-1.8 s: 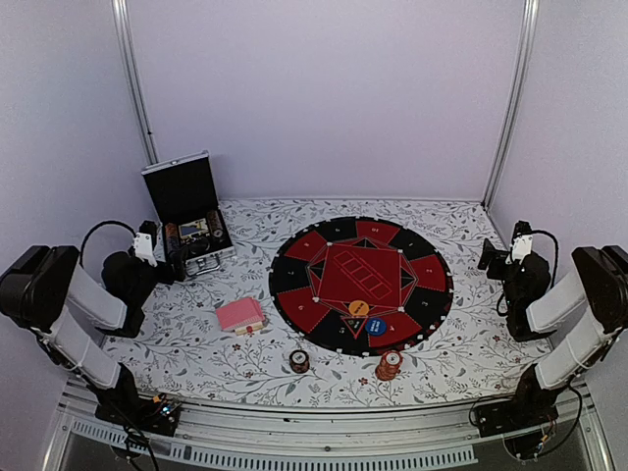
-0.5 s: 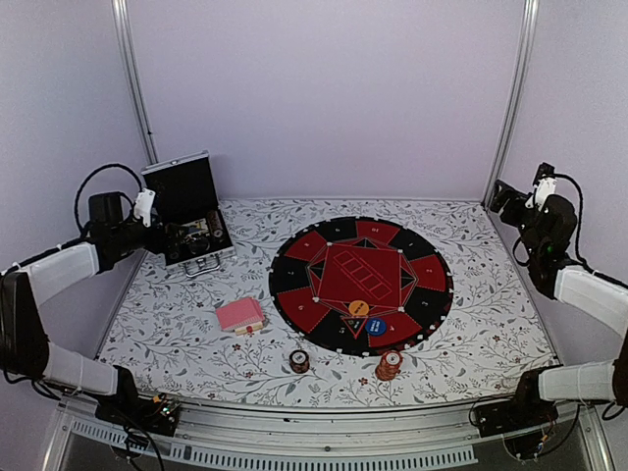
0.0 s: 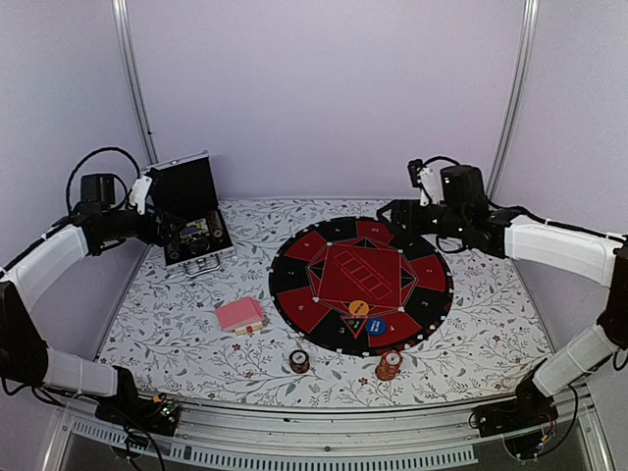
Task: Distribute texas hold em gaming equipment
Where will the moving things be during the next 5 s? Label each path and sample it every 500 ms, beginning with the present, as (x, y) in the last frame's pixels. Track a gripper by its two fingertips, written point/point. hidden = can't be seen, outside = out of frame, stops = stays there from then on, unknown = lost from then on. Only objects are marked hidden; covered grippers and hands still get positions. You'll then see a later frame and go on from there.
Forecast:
black triangular all-in marker: (354, 326) (354, 326) (354, 326) (354, 326) (338, 321) (306, 305) (291, 286) (290, 281) stops
robot's left gripper: (161, 213)/(185, 224) (164, 225)/(187, 237) (165, 220)/(188, 233) (166, 217)/(189, 230) stops
robot's right gripper: (378, 214)/(406, 212) (337, 310)/(363, 299) (343, 332)/(366, 321) (346, 336)/(364, 328) (338, 334)/(350, 328) (311, 315)/(316, 312) (297, 292)/(301, 290) (316, 297)/(337, 292) (344, 314)/(372, 307) (344, 312)/(366, 308) (345, 307)/(366, 303)

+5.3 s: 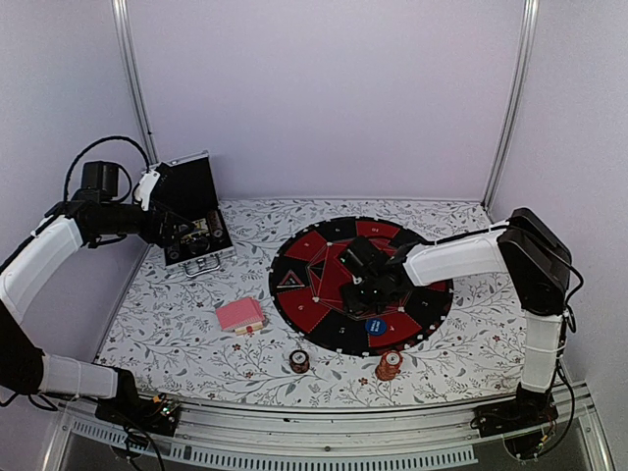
robot's right gripper: (345, 303)/(368, 298) (347, 306)/(368, 301) (351, 305)/(368, 302) (349, 308)/(374, 301) (352, 309)/(370, 305) (352, 283)/(368, 280) (361, 247)/(375, 245) (359, 232)/(376, 230) (348, 262)/(375, 253) (359, 320)/(385, 306) (359, 330)/(382, 315)

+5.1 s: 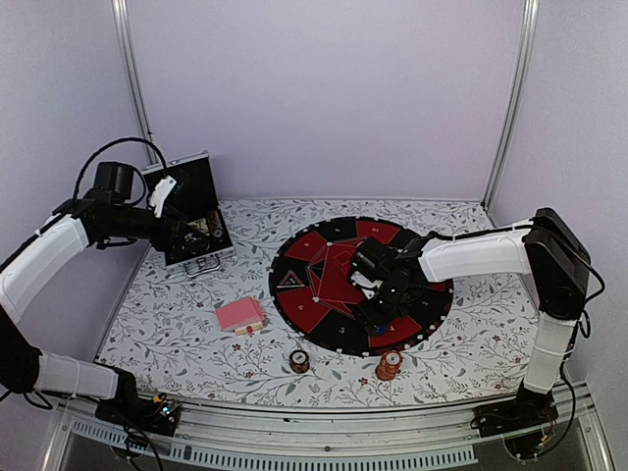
blue small blind button: (375, 327) hidden hidden hidden hidden (394, 325) hidden hidden hidden hidden hidden
robot's left gripper: (187, 221)/(207, 239) (197, 233)/(215, 252) (195, 233)/(214, 253) (195, 234)/(214, 254) (195, 235)/(214, 256) (195, 236)/(214, 257) (196, 240)/(214, 260) (196, 240)/(214, 260) (196, 237)/(214, 257) stops
robot's right gripper: (361, 328)/(384, 314) (364, 332)/(385, 319) (369, 328)/(386, 319) (384, 327)/(402, 319) (386, 325)/(411, 314) (380, 320)/(410, 305) (380, 359)/(409, 341) (378, 367)/(402, 353) (381, 368)/(399, 356) stops

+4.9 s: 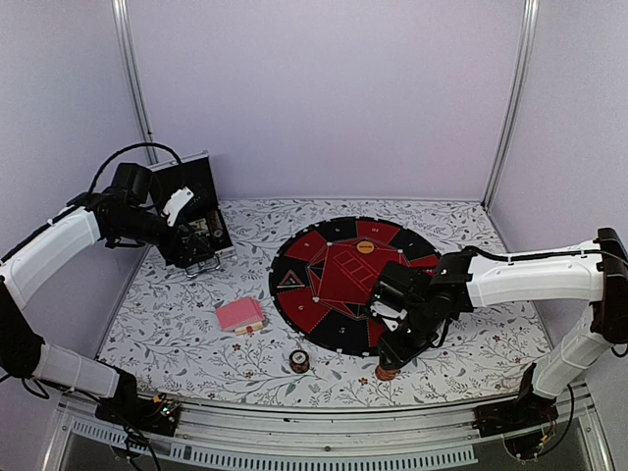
robot's right gripper: (383, 366)/(397, 357) (383, 348)/(397, 340) (376, 280)/(391, 276) (379, 241)/(392, 240) (380, 247)/(392, 246) (383, 244)/(396, 243) (376, 232)/(398, 230) (369, 242)/(398, 236) (372, 343)/(406, 326) (372, 365)/(404, 348) (375, 372)/(404, 356)

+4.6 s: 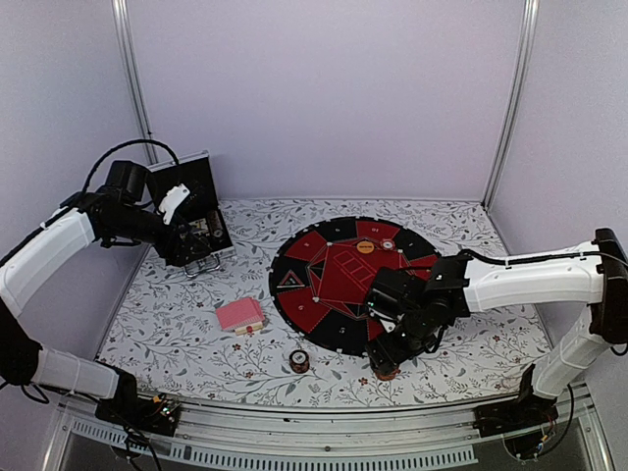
small stack of red chips: (390, 364) hidden hidden hidden hidden hidden hidden hidden (295, 296) stops
robot's right gripper: (374, 368)/(404, 351) (375, 371)/(401, 356) (377, 369)/(396, 358) (380, 367)/(395, 358) (380, 364)/(395, 354) (347, 339)/(362, 329) (286, 308)/(300, 300) (289, 301)/(302, 294) (283, 300)/(300, 292) (282, 288)/(303, 278) (345, 328)/(374, 314)

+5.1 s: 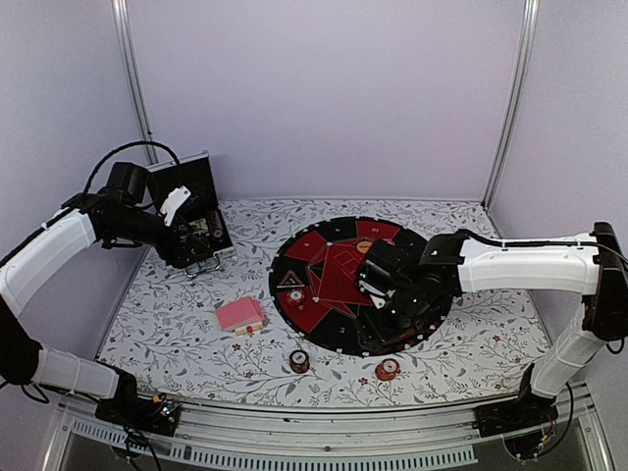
small stack of red chips: (389, 368) (389, 368) (389, 368) (389, 368) hidden hidden hidden (407, 315) (421, 312) stops
red poker chip: (386, 371) (386, 371) (386, 371) (386, 371) (386, 371) (386, 370) (398, 369) (403, 369) stops
robot's right gripper: (361, 345)/(391, 330) (377, 368)/(410, 351) (367, 375)/(397, 360) (370, 376)/(394, 363) (375, 376)/(393, 365) (379, 374)/(394, 365) (375, 357)/(391, 349) (401, 310)/(417, 306) (415, 311)/(430, 308) (411, 314)/(430, 311) (406, 291)/(432, 288)

